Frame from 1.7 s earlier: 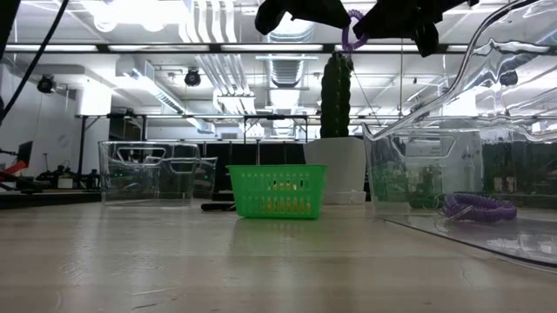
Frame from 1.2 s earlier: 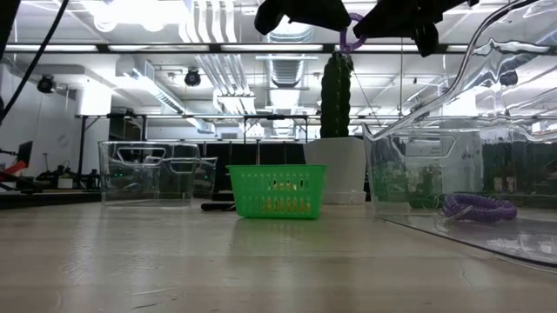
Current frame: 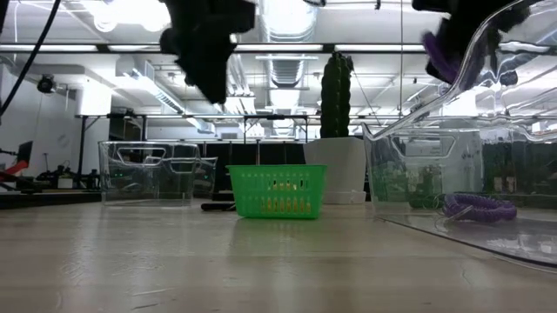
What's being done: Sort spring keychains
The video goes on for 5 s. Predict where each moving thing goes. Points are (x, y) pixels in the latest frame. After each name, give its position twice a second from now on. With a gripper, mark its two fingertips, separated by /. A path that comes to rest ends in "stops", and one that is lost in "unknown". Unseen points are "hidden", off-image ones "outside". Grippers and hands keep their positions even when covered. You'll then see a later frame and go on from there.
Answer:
purple spring keychain: (444, 59) (459, 102) (474, 144) (472, 166) (467, 181) (465, 188) stops
robot's left gripper: (214, 99)/(222, 99) (188, 110)/(198, 107) (158, 85)/(161, 65) (139, 85)/(136, 62) (142, 90)/(140, 71) (138, 79)/(134, 57) (126, 81)/(118, 59) (121, 90)/(113, 69) (120, 89)/(112, 67) (92, 38)/(65, 8) (79, 59)/(52, 30)
robot's right gripper: (434, 56)/(433, 58) (466, 95)/(465, 96) (467, 147)/(466, 148) (464, 151)/(460, 155) (464, 143)/(458, 150) (458, 77)/(454, 84) (450, 74)/(449, 77) (439, 109)/(444, 113) (431, 138)/(439, 141) (435, 180)/(442, 178) (432, 204)/(439, 200)

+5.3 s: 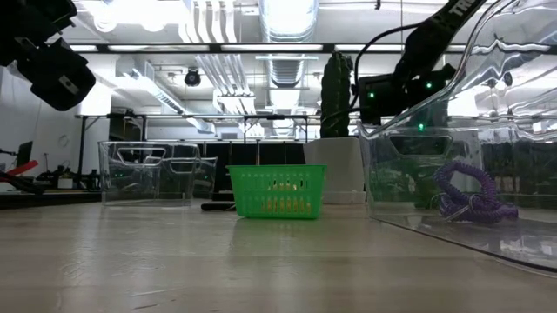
black spring keychain: (430, 203) (434, 204) (406, 179) (364, 139) (310, 44) (245, 10) (201, 3) (198, 8) (197, 12) stops
robot's left gripper: (79, 60)/(52, 32) (79, 60)/(53, 31) (79, 60)/(53, 31) (114, 62)/(101, 39) (131, 48)/(125, 26) (146, 22)/outside (161, 23)/(158, 6) (177, 21)/(178, 8) (191, 19)/(194, 7) (202, 22)/(205, 13) (203, 18)/(203, 17)
robot's right gripper: (433, 212)/(439, 208) (436, 206)/(436, 206) (431, 198)/(431, 198) (372, 131)/(372, 131) (320, 44)/(320, 44) (257, 8)/(257, 8) outside (208, 6)/(208, 6) (208, 5)/(208, 5) (209, 9)/(209, 9) (209, 9)/(209, 9)

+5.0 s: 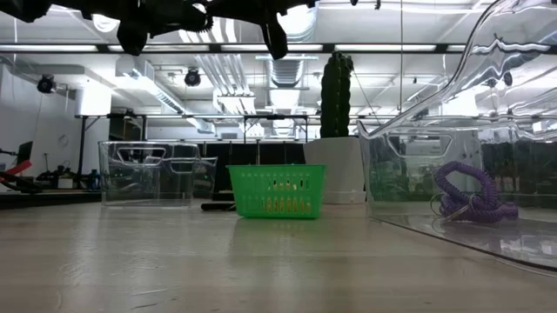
black spring keychain: (197, 16) (192, 23) (185, 70) (177, 116) (170, 163) (170, 173) (171, 182) (171, 188) stops
robot's left gripper: (203, 18)/(203, 17) (197, 25)/(197, 24) (178, 69)/(179, 68) (172, 129)/(173, 129) (173, 158)/(173, 158) (177, 166)/(177, 166) (174, 168)/(175, 168) (171, 177)/(172, 177) (167, 166)/(171, 167) (162, 105)/(165, 101) (73, 100)/(73, 90)
robot's right gripper: (209, 9)/(209, 9) (208, 3)/(212, 16) outside/(216, 9) outside outside outside outside outside outside outside outside

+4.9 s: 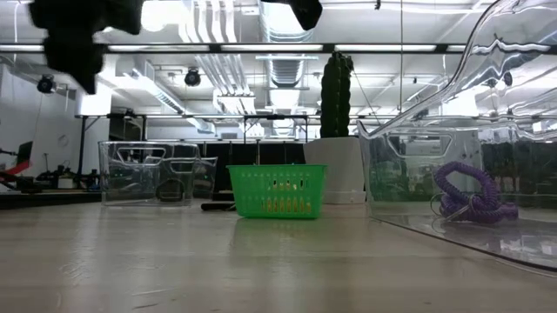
robot's left gripper: (97, 90)/(97, 80) (18, 141)/(18, 134) outside outside outside outside outside outside (47, 131)/(47, 131) outside outside
robot's right gripper: outside outside/(266, 1) outside/(266, 2) outside/(267, 3) (270, 2)/(269, 9) (283, 6)/(280, 14) outside outside/(372, 2) (379, 2)/(374, 10) stops

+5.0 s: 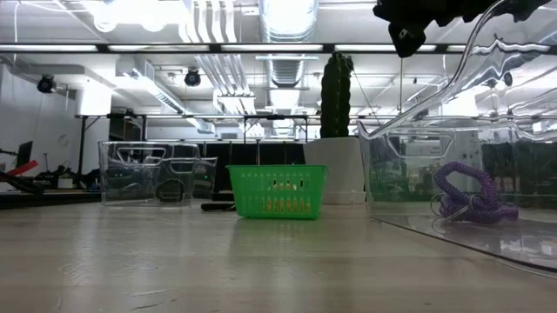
black spring keychain: hidden (144, 12) (153, 71) (163, 131) (162, 173) (162, 183) (161, 186) (158, 193) stops
robot's left gripper: outside (197, 2)/(197, 2) (184, 86)/(184, 86) (162, 123)/(162, 123) (157, 163)/(158, 163) (155, 173)/(156, 173) (156, 173)/(160, 173) (157, 164)/(164, 164) (196, 114)/(202, 111) (202, 121)/(204, 117) (210, 149)/(211, 148)
robot's right gripper: (379, 2)/(374, 11) (376, 4)/(372, 11) outside outside stops

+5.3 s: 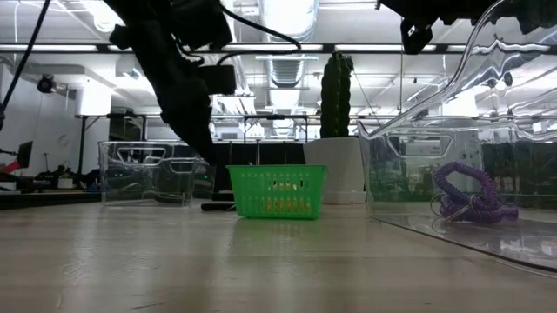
black spring keychain: (218, 207) (218, 207) (218, 207) (218, 207) (218, 207) (217, 207) (206, 208) (205, 208) (203, 209) (200, 209) (198, 209)
robot's left gripper: (213, 160)/(214, 160) (214, 184)/(214, 187) (217, 189)/(217, 192) (221, 170)/(222, 170) (216, 199)/(216, 203) (215, 205)/(215, 209) (198, 209)/(198, 212) (220, 184)/(222, 186) (194, 193)/(194, 196) (194, 203)/(195, 206) (186, 211)/(187, 213)

